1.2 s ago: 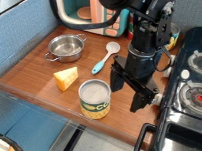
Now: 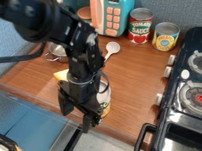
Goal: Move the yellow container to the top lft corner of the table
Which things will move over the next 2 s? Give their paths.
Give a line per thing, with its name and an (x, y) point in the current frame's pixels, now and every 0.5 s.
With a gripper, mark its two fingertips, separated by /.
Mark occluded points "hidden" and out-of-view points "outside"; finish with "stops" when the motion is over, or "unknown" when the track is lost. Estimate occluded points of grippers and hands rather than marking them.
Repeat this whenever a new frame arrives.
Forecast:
yellow corn can: (95, 99) (106, 92) (116, 83) (125, 69) (131, 61)
black robot gripper: (66, 114)/(85, 132) (81, 100)/(100, 115) (94, 88)/(113, 100) (105, 78)/(125, 87) (111, 70)/(131, 79)

